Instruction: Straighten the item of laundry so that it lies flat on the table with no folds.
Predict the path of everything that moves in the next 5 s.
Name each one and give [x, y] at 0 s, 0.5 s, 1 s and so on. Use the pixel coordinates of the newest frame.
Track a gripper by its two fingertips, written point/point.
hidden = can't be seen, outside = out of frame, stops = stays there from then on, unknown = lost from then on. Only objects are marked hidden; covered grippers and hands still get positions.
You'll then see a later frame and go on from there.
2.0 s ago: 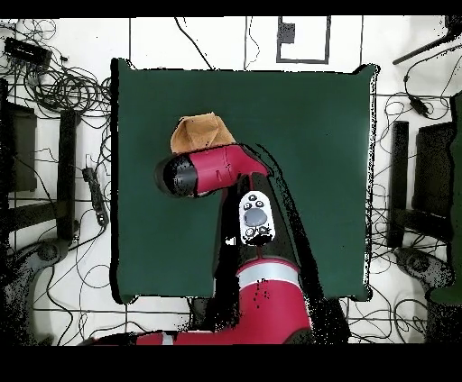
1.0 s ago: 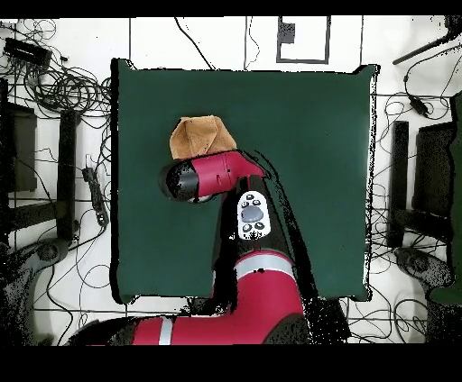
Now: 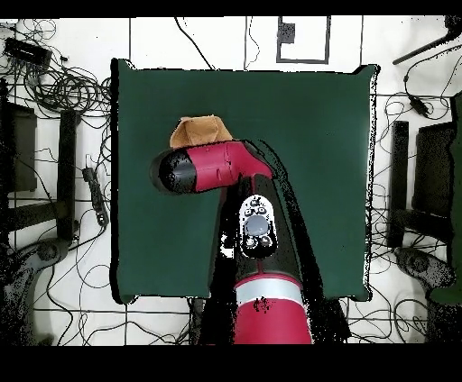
gripper: [200, 158]/[214, 154] [199, 155]/[213, 151] [198, 158]/[212, 154] [199, 162]/[211, 158] [207, 159]/[207, 159] [207, 158]/[207, 158] [208, 151]/[208, 151] [210, 142]/[210, 142] [209, 137]/[209, 137] [206, 137]/[206, 137] [208, 134]/[208, 134]

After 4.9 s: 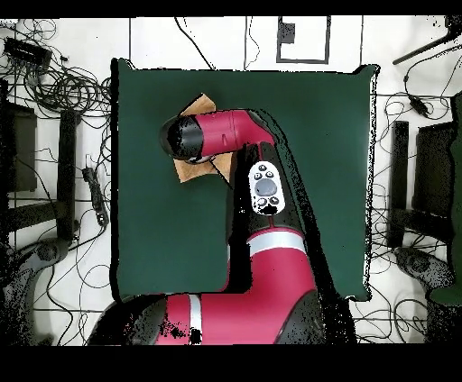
tan towel: [204, 143] [205, 142] [207, 138] [209, 135] [209, 133] [210, 132] [210, 132] [207, 131] [206, 130] [202, 131] [199, 132]
gripper: [206, 135]/[206, 135] [215, 129]/[215, 129] [220, 120]/[220, 120] [225, 110]/[225, 110] [225, 106]/[225, 106] [227, 105]/[227, 105] [227, 104]/[227, 104] [222, 101]/[222, 101] [221, 100]/[221, 100] [206, 105]/[206, 105] [199, 108]/[199, 108]

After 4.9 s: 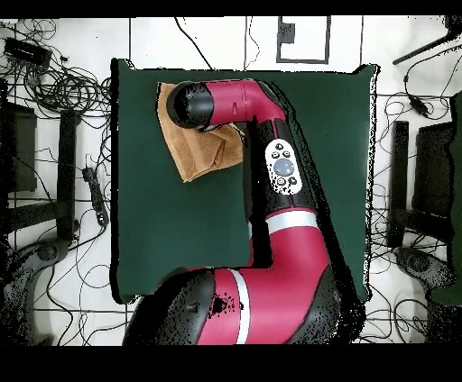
gripper: [199, 108]/[199, 108] [203, 111]/[203, 111] [208, 106]/[208, 106] [209, 111]/[211, 110] [205, 119]/[216, 110] [205, 114]/[216, 106] [203, 108]/[215, 98] [218, 100]/[231, 90] [228, 100]/[241, 90] [227, 103]/[241, 93] [229, 108]/[242, 99]

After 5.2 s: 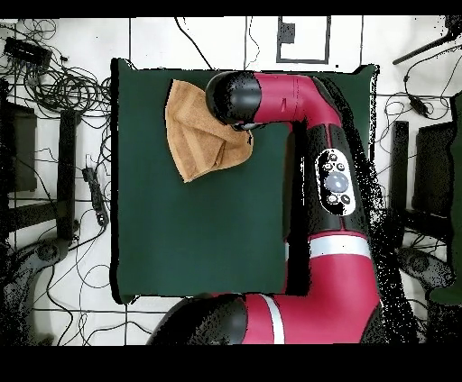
gripper: [233, 113]/[246, 104] [245, 121]/[258, 112] [253, 116]/[267, 107] [255, 114]/[268, 105] [253, 117]/[266, 108] [247, 128]/[260, 119] [244, 133]/[257, 125] [244, 135]/[256, 127] [241, 142]/[253, 134] [238, 149]/[250, 141] [244, 146]/[244, 146]

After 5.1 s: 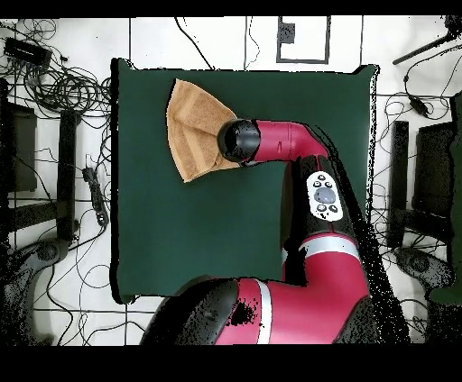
tan towel: [204, 132] [205, 132] [208, 131] [218, 130] [221, 129] [220, 129] [219, 129] [218, 129] stops
gripper: [244, 146]/[244, 146] [244, 145]/[244, 145] [254, 134]/[254, 134] [262, 126]/[262, 126] [265, 119]/[265, 119] [259, 116]/[259, 116] [256, 115]/[256, 115] [254, 113]/[254, 113] [251, 114]/[251, 114] [243, 116]/[253, 110] [243, 115]/[255, 107]

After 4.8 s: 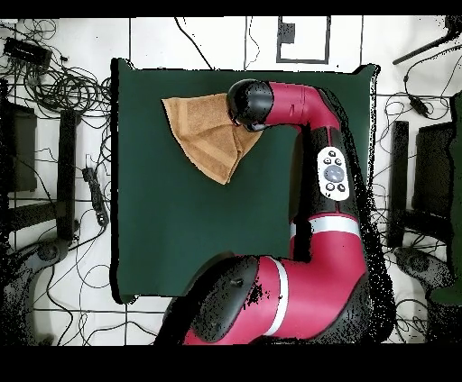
gripper: [242, 116]/[254, 108] [242, 115]/[254, 107] [239, 124]/[252, 116] [237, 121]/[251, 112] [238, 126]/[251, 117] [234, 137]/[247, 129] [222, 149]/[237, 145] [229, 154]/[244, 153] [241, 150]/[256, 150] [236, 147]/[251, 150] [230, 143]/[244, 149]

